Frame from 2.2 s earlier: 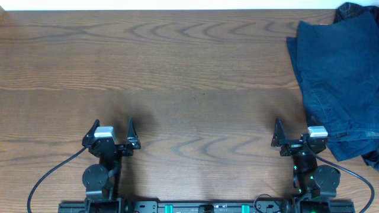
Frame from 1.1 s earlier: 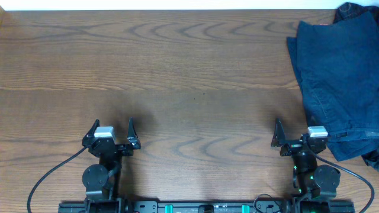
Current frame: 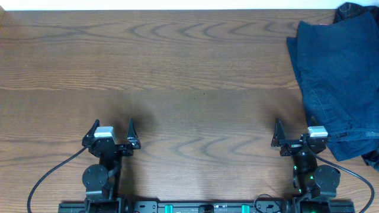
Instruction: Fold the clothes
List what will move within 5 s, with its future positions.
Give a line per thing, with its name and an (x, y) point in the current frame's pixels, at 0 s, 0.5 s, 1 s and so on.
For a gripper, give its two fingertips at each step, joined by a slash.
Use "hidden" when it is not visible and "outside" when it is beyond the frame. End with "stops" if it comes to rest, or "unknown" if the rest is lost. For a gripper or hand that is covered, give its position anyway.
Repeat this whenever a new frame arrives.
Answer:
navy blue shorts: (339, 83) (339, 83) (339, 83) (339, 83) (339, 83) (339, 83) (339, 83) (338, 83) (336, 83) (323, 86) (268, 92)
robot's left gripper: (100, 119)/(131, 119) (100, 119)/(131, 119) (100, 119)/(131, 119) (100, 120)/(131, 119) (100, 121)/(131, 118) (111, 126)/(138, 121) (111, 126)/(138, 120) (111, 125)/(138, 119) (111, 121)/(138, 116) stops
robot's right gripper: (278, 118)/(310, 117) (278, 118)/(310, 117) (278, 118)/(311, 117) (280, 118)/(311, 120) (290, 109)/(322, 115) (311, 128)/(338, 140) (312, 131)/(335, 142) (313, 133)/(319, 136) (317, 127)/(317, 127) (261, 116)/(261, 116) (168, 103)/(176, 97)

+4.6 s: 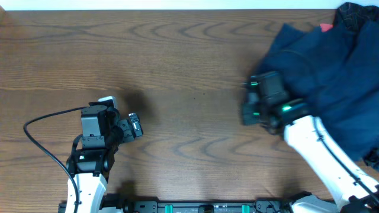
navy blue shorts: (317, 89) (256, 92) (253, 92) (253, 92) (218, 85) (181, 79) (179, 79) (179, 79) (179, 79) (178, 83) (176, 86)
robot's left gripper: (110, 121)/(138, 115) (111, 119)/(138, 113) (134, 109)/(158, 103) (162, 104)/(180, 99) (148, 73)/(148, 72) (113, 92)/(131, 76) (135, 135)/(152, 122) (135, 145)/(148, 128) (144, 141)/(149, 134) (141, 148)/(142, 147) (137, 149)/(137, 148)
robot's right gripper: (239, 107)/(239, 107) (163, 105)/(181, 93) (233, 89)/(262, 86) (259, 92)/(289, 94) (259, 92)/(289, 95) (259, 95)/(290, 97) (259, 97)/(290, 98) (259, 99)/(290, 100) (260, 107)/(289, 115) (249, 115)/(270, 133) (253, 124)/(253, 124)

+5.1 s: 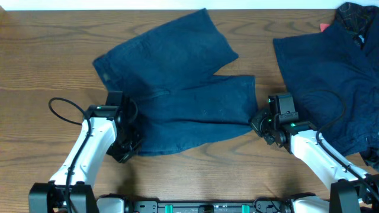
navy blue shorts: (175, 87) (172, 84) (172, 76) (165, 77) (164, 79) (164, 79) (162, 82) (153, 92) (142, 105) (150, 111) (162, 110)
robot's left gripper: (136, 153)/(136, 152) (136, 149)/(136, 148) (110, 108)/(110, 107) (101, 90)/(101, 90) (86, 103)/(104, 82) (95, 115)/(113, 96) (114, 111)/(115, 111) (107, 111)/(107, 110) (101, 97)/(102, 97) (105, 96)/(105, 96) (138, 95)/(138, 95)
robot's right gripper: (254, 123)/(254, 123) (266, 73)/(266, 73) (229, 19)/(229, 19) (204, 24)/(204, 24) (191, 36)/(215, 30) (185, 61)/(208, 54) (197, 61)/(198, 61) (179, 81)/(179, 81) (144, 135)/(144, 135) (175, 98)/(178, 96) (208, 112)/(210, 112)

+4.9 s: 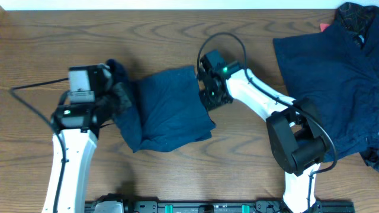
navy blue shorts: (161, 110) (165, 112) (168, 114) (168, 114) (167, 114) (168, 111) (171, 111) (165, 107) (136, 93) (98, 96) (75, 98)
robot's left gripper: (130, 94)/(130, 94) (173, 103)/(177, 102) (142, 84)/(167, 76) (132, 76)/(157, 72) (123, 114)/(147, 107) (129, 114)/(152, 103) (130, 85)/(153, 81) (153, 92)/(154, 92) (87, 82)/(87, 81) (44, 117)/(49, 97) (84, 82)/(105, 68)
robot's right gripper: (208, 107)/(210, 106) (203, 116)/(205, 115) (218, 111)/(221, 110) (182, 117)/(187, 114) (189, 131)/(193, 130) (203, 88)/(212, 84) (205, 88)/(215, 84) (206, 89)/(216, 85) (219, 77)/(230, 74) (228, 74)/(240, 72) (275, 48)/(297, 54)

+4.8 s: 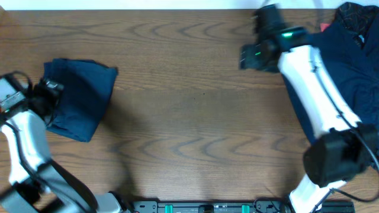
robot's left gripper: (50, 104)/(61, 82) (127, 106)/(150, 102) (105, 120)/(138, 121) (98, 128)/(133, 132) (98, 128)/(133, 132) (98, 128)/(134, 132) (98, 128)/(134, 132) (98, 128)/(134, 132) (99, 121)/(132, 121) (105, 120)/(135, 119) (105, 121)/(134, 120)
robot's right gripper: (247, 60)/(268, 63) (306, 54)/(329, 63) (309, 107)/(345, 116) (295, 145)/(330, 153) (288, 125)/(324, 124) (264, 125)/(297, 115) stops

